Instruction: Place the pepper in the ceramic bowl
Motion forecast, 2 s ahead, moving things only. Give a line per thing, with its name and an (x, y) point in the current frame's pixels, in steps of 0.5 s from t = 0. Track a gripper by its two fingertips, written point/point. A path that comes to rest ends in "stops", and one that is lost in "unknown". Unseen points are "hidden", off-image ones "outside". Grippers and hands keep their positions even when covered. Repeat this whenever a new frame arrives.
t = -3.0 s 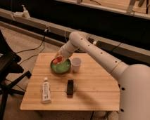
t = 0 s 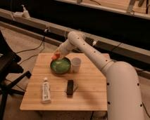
red pepper: (56, 57) (55, 58) (54, 59) (55, 60) (56, 59)
robot's right gripper: (59, 60)/(56, 55) (59, 62)/(55, 57) (58, 62)/(55, 58) (58, 62)/(57, 60) (60, 63)/(56, 57)

